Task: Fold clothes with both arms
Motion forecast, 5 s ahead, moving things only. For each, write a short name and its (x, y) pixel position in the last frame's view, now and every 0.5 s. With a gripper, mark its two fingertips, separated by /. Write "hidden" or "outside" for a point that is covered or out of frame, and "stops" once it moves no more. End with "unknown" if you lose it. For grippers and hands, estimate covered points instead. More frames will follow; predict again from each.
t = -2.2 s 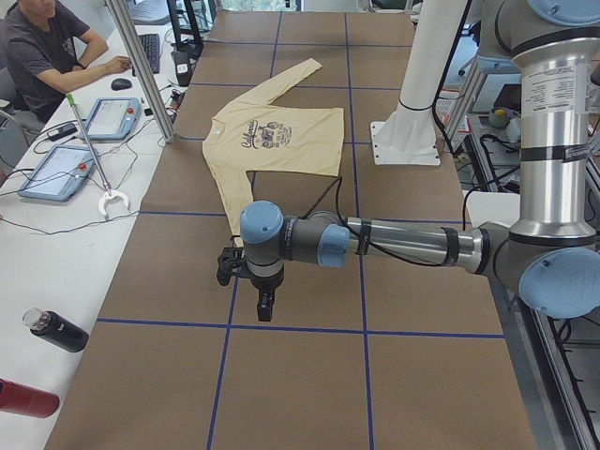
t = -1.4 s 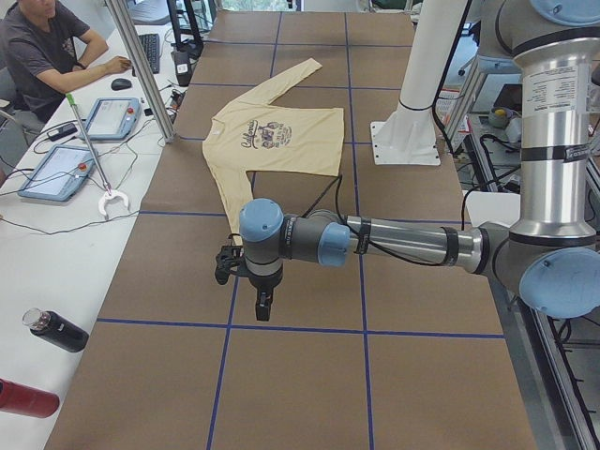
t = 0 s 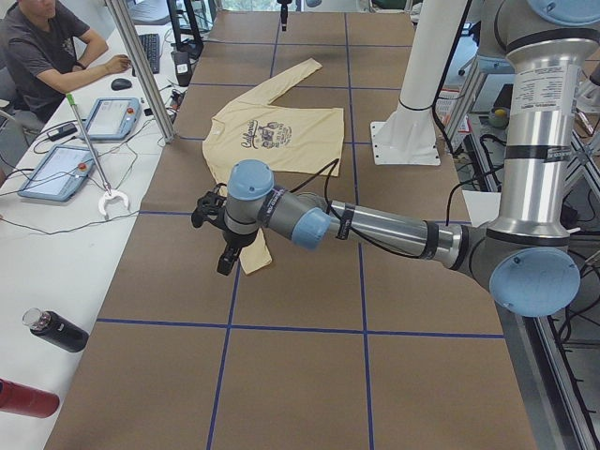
robot's right gripper: (285, 33)/(285, 26) (296, 48)/(298, 43) (303, 61)/(304, 54) (313, 61)/(314, 53) (315, 64)/(315, 56) (315, 67)/(315, 58) (314, 68)/(314, 62) (314, 68)/(314, 64) (313, 66)/(313, 66) (297, 65)/(297, 65) (272, 67)/(272, 67)

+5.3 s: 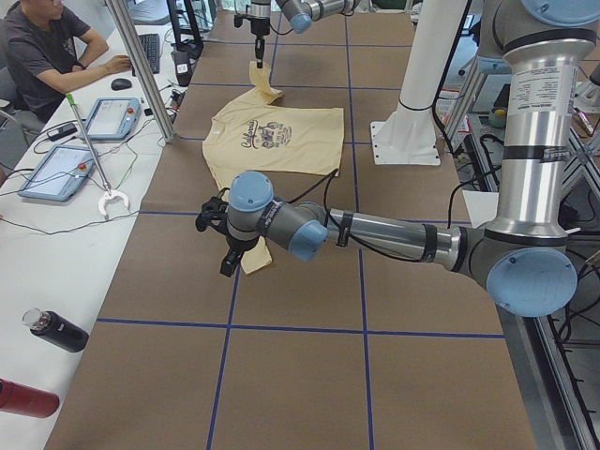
robot's left gripper: (230, 271)/(246, 244) (230, 275)/(246, 248) (230, 281)/(245, 254) (226, 284)/(240, 256) (225, 283)/(239, 255) (225, 283)/(239, 255) (224, 278)/(238, 250) (233, 263)/(243, 237) (243, 262)/(249, 238) (252, 270)/(255, 247) (253, 276)/(256, 257)
robot's right gripper: (259, 69)/(259, 69) (243, 78)/(243, 77) (244, 98)/(244, 98) (242, 113)/(242, 113) (240, 124)/(240, 121) (232, 124)/(237, 116) (233, 125)/(239, 117) (232, 111)/(237, 102) (246, 85)/(248, 76) (255, 69)/(256, 59) (256, 67)/(257, 57)

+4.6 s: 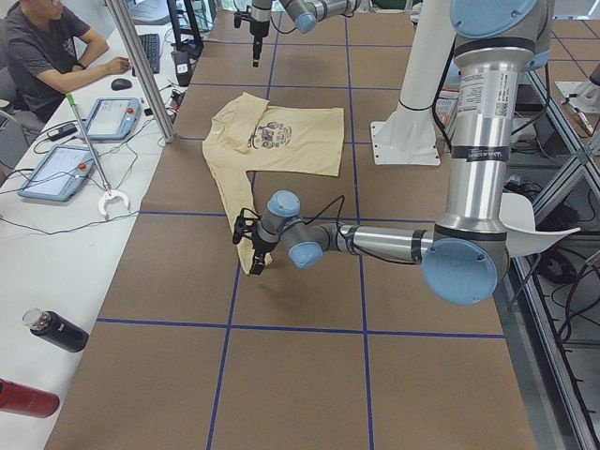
yellow long-sleeved shirt: (266, 153) (266, 153) (266, 153) (266, 153) (266, 152) (266, 152) (266, 151) (267, 148) (267, 144) (268, 140) (269, 139)
robot's left gripper: (252, 272)/(255, 250) (253, 277)/(256, 257) (253, 274)/(256, 257) (255, 273)/(257, 258) (255, 273)/(257, 262) (257, 266)/(258, 261) (262, 247)/(263, 247) (249, 211)/(249, 210) (230, 142)/(230, 141) (229, 92)/(229, 92) (240, 82)/(240, 81)
robot's right gripper: (256, 68)/(257, 58) (256, 67)/(257, 57) (256, 67)/(257, 57) (256, 67)/(257, 57) (256, 66)/(257, 57) (256, 66)/(257, 57) (256, 65)/(257, 55) (255, 57)/(258, 48) (258, 48)/(260, 38) (262, 44)/(262, 33) (262, 44)/(262, 33)

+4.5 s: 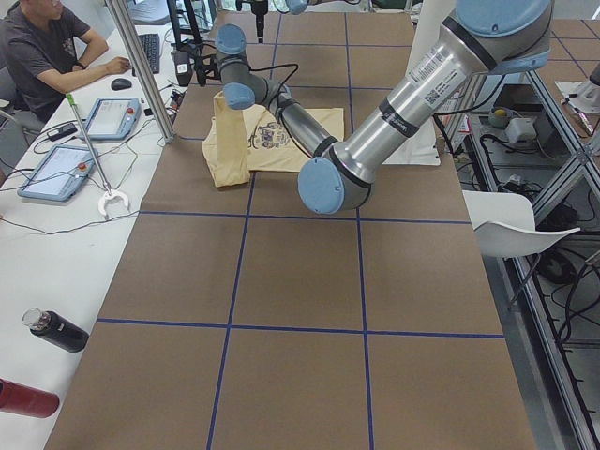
robot's left gripper: (229, 93)/(229, 92) (240, 82)/(240, 81) (246, 92)/(246, 91) (258, 105)/(258, 104) (265, 101)/(265, 99) (263, 94)/(262, 74) (262, 94)/(261, 72) (272, 101)/(271, 79) (280, 109)/(279, 87) (287, 124)/(287, 102) (290, 125)/(290, 103)
robot's right gripper: (262, 44)/(262, 33) (262, 44)/(262, 33) (262, 45)/(262, 34) (262, 46)/(262, 35) (261, 47)/(262, 35) (261, 47)/(261, 36) (261, 46)/(261, 35) (269, 47)/(271, 38) (287, 65)/(289, 58) (308, 90)/(311, 83) (328, 108)/(330, 100)

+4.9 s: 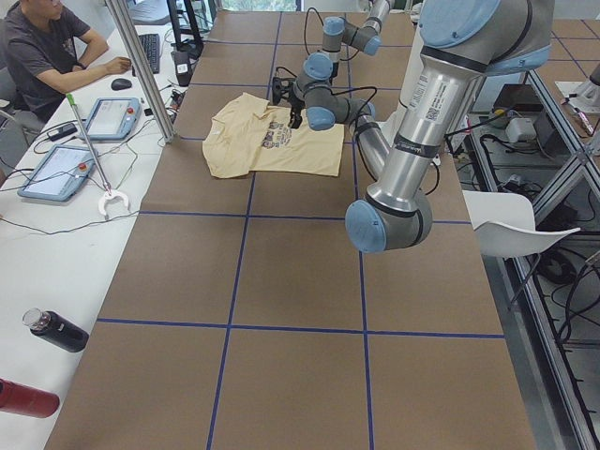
robot's left gripper: (290, 126)/(290, 103) (291, 125)/(291, 102) (291, 126)/(290, 103) (290, 126)/(290, 103) (290, 126)/(290, 103) (290, 126)/(290, 104) (291, 131)/(290, 109) (309, 151)/(307, 130) (328, 168)/(326, 151) (330, 176)/(328, 160) (332, 180)/(330, 166)
robot's right gripper: (325, 106)/(327, 98) (334, 111)/(336, 102) (339, 113)/(341, 104) (341, 116)/(342, 107) (341, 115)/(342, 109) (344, 112)/(344, 109) (344, 110)/(344, 109) (340, 108)/(340, 107) (337, 106)/(337, 106) stops

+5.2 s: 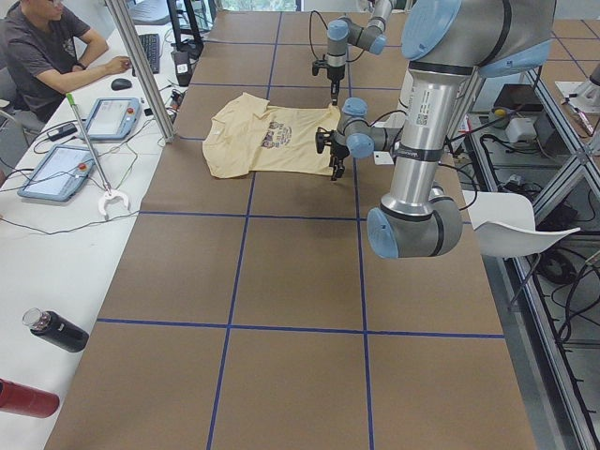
yellow long-sleeved shirt: (269, 138) (269, 138) (269, 138) (269, 138) (269, 138) (269, 138) (270, 136) (270, 135) (280, 136) (294, 138) (290, 139)
robot's left gripper: (333, 180)/(331, 167) (334, 179)/(332, 168) (335, 178)/(333, 167) (335, 179)/(334, 168) (336, 177)/(335, 170) (336, 173)/(336, 171) (336, 164)/(336, 164) (336, 161)/(336, 161) (359, 160)/(359, 160) (376, 161)/(376, 160) (355, 148)/(355, 148)
robot's right gripper: (335, 106)/(335, 106) (335, 106)/(335, 105) (334, 105)/(334, 105) (334, 105)/(334, 104) (334, 104)/(334, 104) (334, 104)/(334, 104) (332, 103)/(332, 103) (334, 100)/(334, 100) (348, 91)/(348, 91) (361, 90)/(361, 90) (340, 87)/(340, 87)

